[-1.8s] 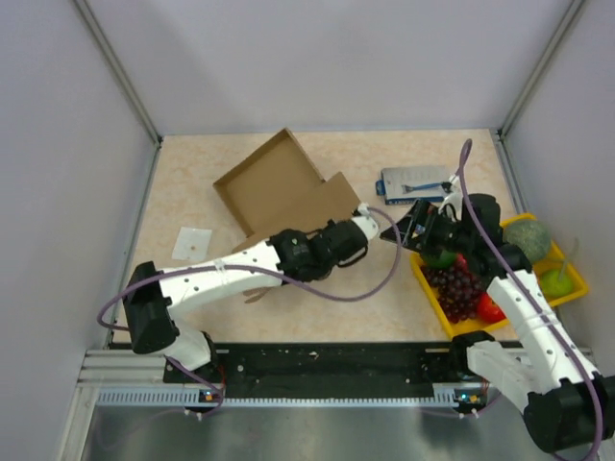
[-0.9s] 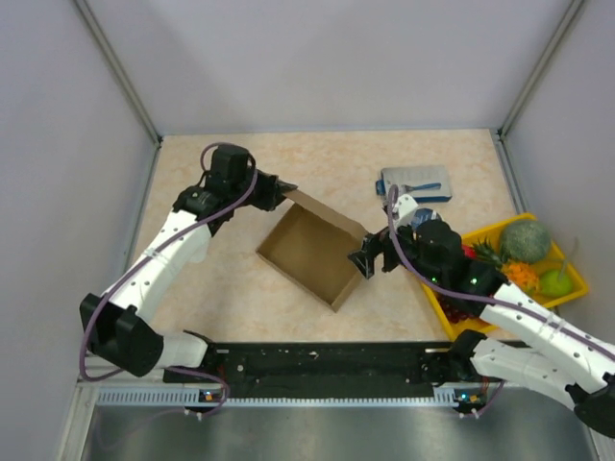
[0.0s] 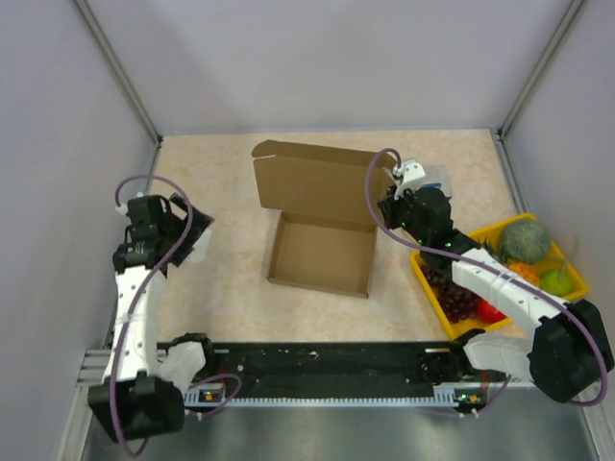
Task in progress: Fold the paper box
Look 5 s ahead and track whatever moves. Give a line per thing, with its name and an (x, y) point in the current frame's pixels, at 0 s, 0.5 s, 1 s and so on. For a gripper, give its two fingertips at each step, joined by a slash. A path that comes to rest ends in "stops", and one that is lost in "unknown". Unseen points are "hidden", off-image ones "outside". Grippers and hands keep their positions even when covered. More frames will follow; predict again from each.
brown cardboard box: (322, 217) (318, 208) (321, 206) (323, 205) (319, 209) (309, 218) (309, 218) (307, 216) (304, 215) (302, 216) (297, 228)
small white plastic bag: (192, 244) (192, 244) (193, 245) (197, 236) (280, 233) (304, 246) (304, 250) (302, 251) (298, 252) (296, 253) (295, 261)
robot's left gripper: (192, 247)/(212, 220) (164, 258)/(183, 233) (178, 260)/(192, 244) (185, 251)/(185, 251) (276, 222)/(278, 221) (231, 206)/(256, 198) (220, 175)/(241, 175) (249, 172)/(255, 174) (249, 173)/(249, 173) (250, 179)/(250, 179) (245, 194)/(245, 194)
robot's right gripper: (380, 201)/(380, 201) (375, 199)/(375, 199) (374, 196)/(374, 196) (372, 200)/(372, 200) (365, 204)/(365, 204) (358, 211)/(358, 211) (360, 202)/(360, 202) (357, 201)/(357, 200) (360, 191)/(369, 185) (359, 184)/(359, 184) (351, 197)/(351, 197)

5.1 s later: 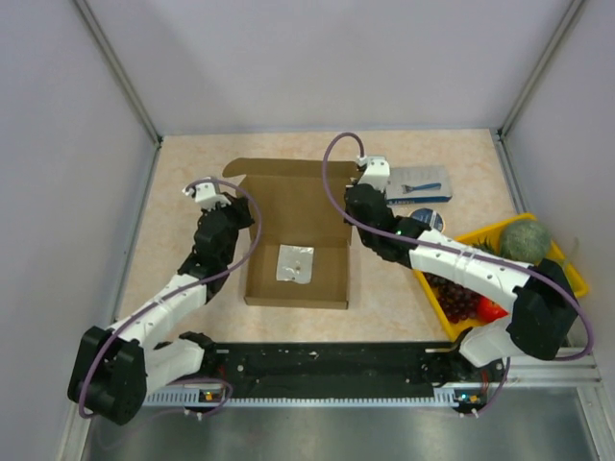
brown cardboard box: (295, 232) (305, 214) (314, 227) (316, 240) (313, 249) (313, 249) (313, 251) (312, 254) (312, 261) (311, 265) (314, 270)
small white plastic bag: (295, 264) (308, 247) (311, 249) (312, 253) (311, 252) (312, 247) (312, 248) (311, 251) hidden hidden hidden
robot's left gripper: (245, 196)/(245, 196) (255, 187)/(255, 187) (261, 196)/(261, 196) (264, 210)/(264, 210) (266, 223)/(266, 223) (266, 227)/(266, 227) (267, 232)/(267, 232) (268, 233)/(268, 233) (258, 246)/(266, 244) (254, 285)/(263, 281) (288, 246)/(290, 246)
robot's right gripper: (352, 199)/(352, 199) (356, 182)/(356, 182) (366, 197)/(366, 197) (369, 208)/(369, 208) (368, 220)/(368, 220) (366, 222)/(366, 222) (349, 254)/(376, 248) (353, 252)/(379, 241) (280, 228)/(299, 237) (277, 238)/(290, 248) (296, 270)/(308, 274)

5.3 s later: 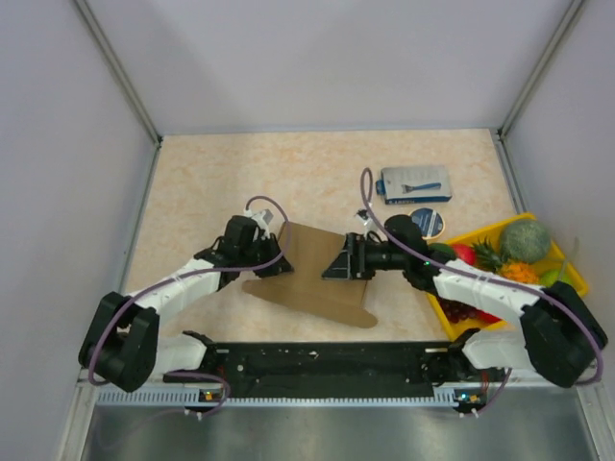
brown cardboard box: (315, 274) (315, 269) (312, 267) (311, 266) (312, 261) (310, 262) (311, 265) stops
robot's left gripper: (292, 269)/(293, 269) (266, 255)/(288, 256) (256, 272)/(273, 268) (221, 256)/(245, 243) (216, 262)/(241, 247) (189, 248)/(216, 233) (229, 233)/(253, 234) (232, 222)/(256, 232) (249, 222)/(260, 229) (246, 227)/(259, 234) (248, 232)/(252, 234)
robot's right gripper: (323, 275)/(335, 275) (360, 295)/(382, 291) (334, 284)/(361, 267) (317, 320)/(323, 292) (325, 281)/(325, 281) (325, 248)/(325, 248) (329, 233)/(329, 233) stops

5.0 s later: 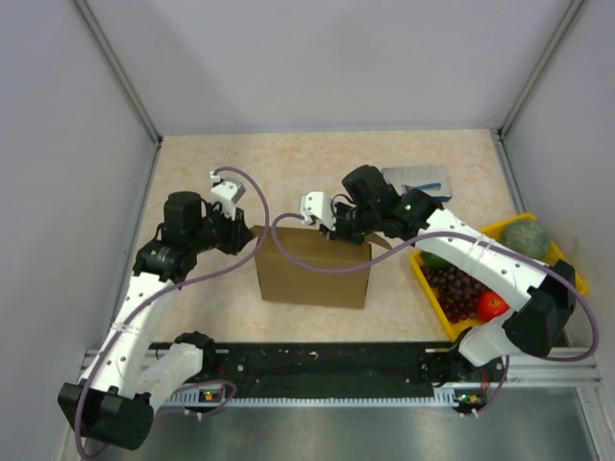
robot's left gripper: (248, 232)/(253, 234) (251, 234)/(251, 234) (252, 236)/(252, 236) (253, 236)/(253, 236) (254, 237)/(254, 237) (254, 243)/(254, 243) stops
robot's right gripper: (331, 237)/(331, 235) (357, 238)/(380, 217) (374, 252)/(399, 237) (379, 257)/(392, 247) (378, 260)/(378, 260) (376, 253)/(376, 253) stops

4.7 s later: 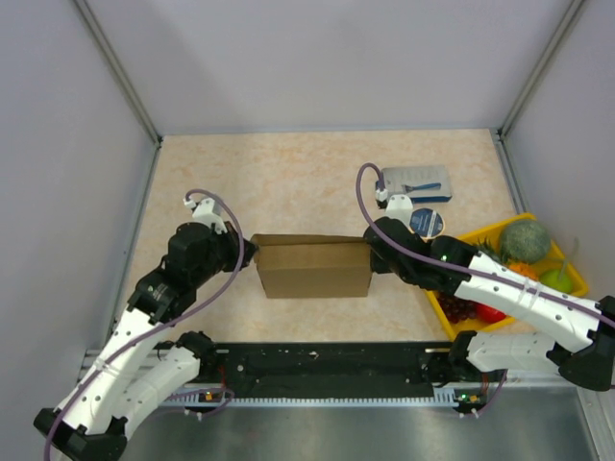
brown cardboard box: (313, 265) (313, 265) (313, 265) (312, 266) (311, 266) (309, 267) (308, 270) (308, 275) (308, 279) (308, 281) (307, 285)
robot's left gripper: (257, 247)/(257, 247) (258, 246)/(258, 246) (258, 245)/(258, 245) (254, 250)/(254, 250) (254, 248)/(254, 248) (253, 250)/(253, 250) (248, 249)/(248, 249) (245, 250)/(245, 250) (249, 254)/(252, 253) (232, 277)/(255, 273) (233, 235)/(258, 230)
robot's right gripper: (373, 254)/(373, 254) (372, 254)/(372, 254) (372, 254)/(372, 254) (371, 255)/(371, 255) (370, 256)/(370, 256) (369, 256)/(371, 256) (349, 232)/(378, 224) (282, 201)/(291, 203) (284, 239)/(288, 241) (283, 238)/(289, 239) (285, 256)/(299, 246)

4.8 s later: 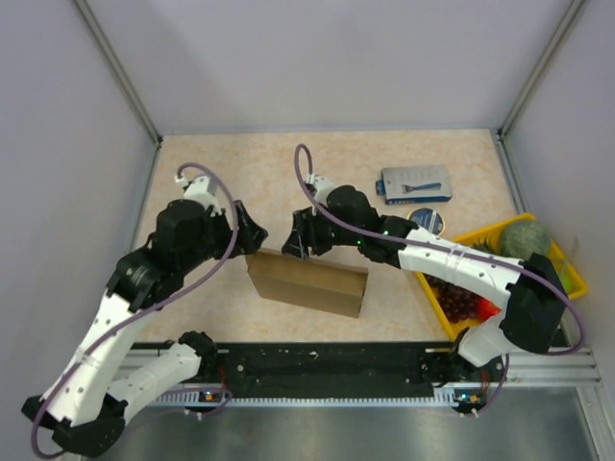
brown cardboard box: (307, 282) (305, 289) (305, 288) (306, 287) (306, 288) (302, 295) stops
robot's left gripper: (235, 236)/(263, 232) (249, 257)/(267, 252) (250, 252)/(269, 248) (255, 250)/(273, 246) (259, 250)/(273, 247) (260, 248)/(270, 245) (259, 250)/(268, 248) (260, 250)/(269, 247) (252, 253)/(268, 248) (233, 240)/(256, 238) (241, 260)/(262, 258)
robot's right gripper: (283, 249)/(297, 243) (291, 255)/(306, 244) (350, 229)/(380, 228) (361, 267)/(380, 285) (355, 273)/(366, 290) (355, 280)/(367, 293) (324, 275)/(335, 273) (313, 302)/(315, 302) (317, 310)/(319, 310) (329, 288)/(334, 287) (354, 301)/(372, 305)

